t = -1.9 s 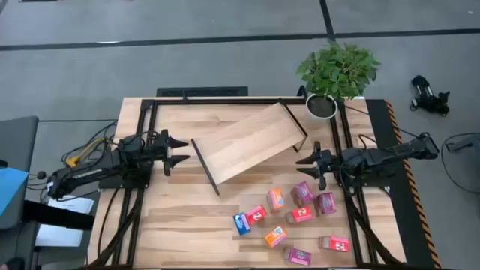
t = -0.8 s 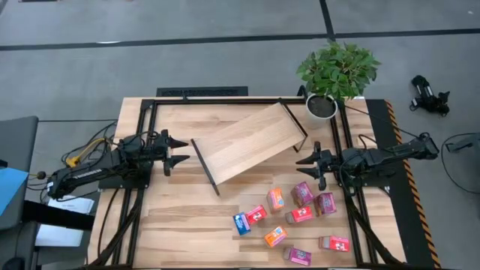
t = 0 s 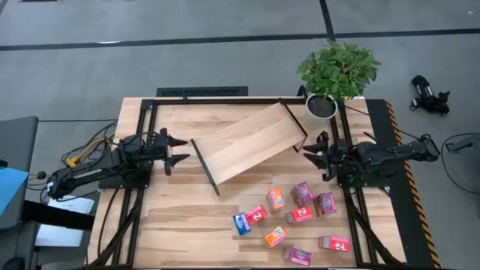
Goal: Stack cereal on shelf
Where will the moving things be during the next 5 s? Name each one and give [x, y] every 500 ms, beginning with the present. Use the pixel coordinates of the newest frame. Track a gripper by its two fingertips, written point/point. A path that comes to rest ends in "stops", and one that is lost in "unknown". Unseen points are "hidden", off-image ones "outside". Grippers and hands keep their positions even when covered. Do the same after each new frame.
robot's left gripper: [187, 143]/[189, 154] [183, 134]/[187, 142] [181, 133]/[184, 141] [152, 117]/[151, 127] [173, 127]/[170, 137] [177, 135]/[171, 146] [177, 137]/[172, 148] stops
robot's right gripper: [304, 153]/[303, 146] [314, 145]/[313, 139] [312, 147]/[312, 143] [316, 163]/[317, 161] [319, 185]/[322, 178] [304, 192]/[312, 179] [300, 192]/[310, 180] [298, 190]/[308, 179] [299, 188]/[309, 176] [298, 193]/[311, 178] [298, 192]/[312, 179]

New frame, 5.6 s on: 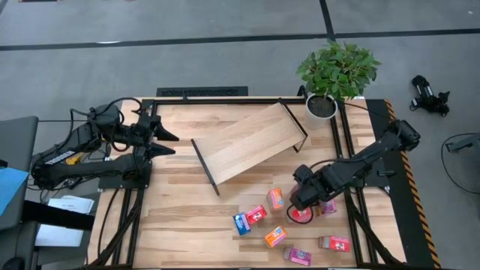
purple cereal box: [302, 194] [304, 194] [305, 194] [284, 180] [257, 163] [232, 149] [218, 148] [219, 147] [214, 136] stops
robot's right gripper: [298, 196]/[311, 184] [301, 196]/[310, 187] [300, 193]/[306, 186] [302, 173]/[307, 166] [270, 155]/[271, 146] [235, 152]/[233, 142] [224, 149]/[220, 142] [225, 150]/[219, 139] [219, 145]/[213, 133] [236, 145]/[237, 131] [282, 167]/[291, 156]

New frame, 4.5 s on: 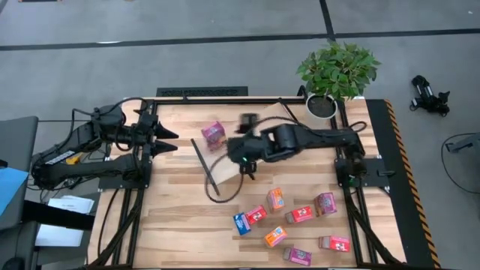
robot's right gripper: [236, 145]/[237, 131] [282, 167]/[291, 156] [327, 192]/[339, 185] [332, 198]/[344, 191] [327, 200]/[339, 194] [324, 201]/[341, 192] [317, 202]/[334, 195] [320, 202]/[335, 196] [321, 201]/[334, 196] [320, 202]/[333, 197] [323, 201]/[331, 197]

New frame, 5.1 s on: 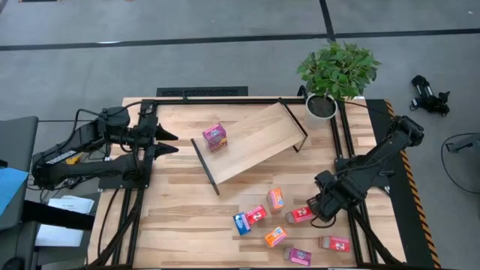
purple cereal box: [324, 203] [293, 187] [262, 172] [236, 158] [230, 154] hidden hidden [225, 153] stops
robot's right gripper: [322, 200]/[330, 196] [309, 173]/[315, 168] [270, 157]/[270, 147] [242, 159]/[239, 149] [235, 157]/[231, 149] [234, 161]/[229, 151] [229, 155]/[224, 144] [228, 156]/[222, 143] [228, 157]/[222, 142] [262, 196]/[259, 178] [279, 232]/[280, 213]

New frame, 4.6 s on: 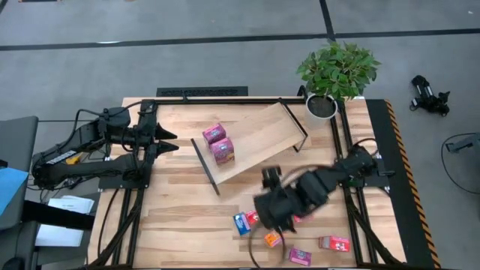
purple cereal box: [298, 256] [298, 256] [298, 256] [298, 256] [298, 256] [298, 256] hidden hidden hidden [283, 239] [258, 200]
orange cereal box: [275, 237] [275, 237] [275, 237] [275, 237] [275, 237] [275, 237] [275, 237] [275, 237] [272, 237] [258, 237] [251, 239]
robot's right gripper: [266, 207]/[263, 189] [285, 240]/[286, 221] [299, 257]/[302, 238] [297, 262]/[300, 243] [297, 264]/[300, 246] [298, 264]/[301, 246] [300, 264]/[302, 246] [299, 260]/[301, 244] [299, 253]/[299, 244] [287, 230]/[286, 220] [260, 190]/[257, 181]

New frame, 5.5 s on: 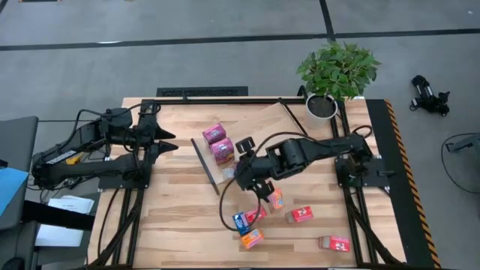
purple cereal box: [236, 171] [234, 167] [230, 164] stops
robot's right gripper: [242, 172]/[238, 164] [239, 173]/[235, 164] [236, 170]/[231, 157] [235, 161]/[231, 148] [253, 178]/[254, 163] [287, 207]/[292, 194] [308, 223]/[307, 208] [303, 222]/[301, 208] [300, 226]/[298, 205] [301, 224]/[298, 204] [305, 223]/[301, 205]

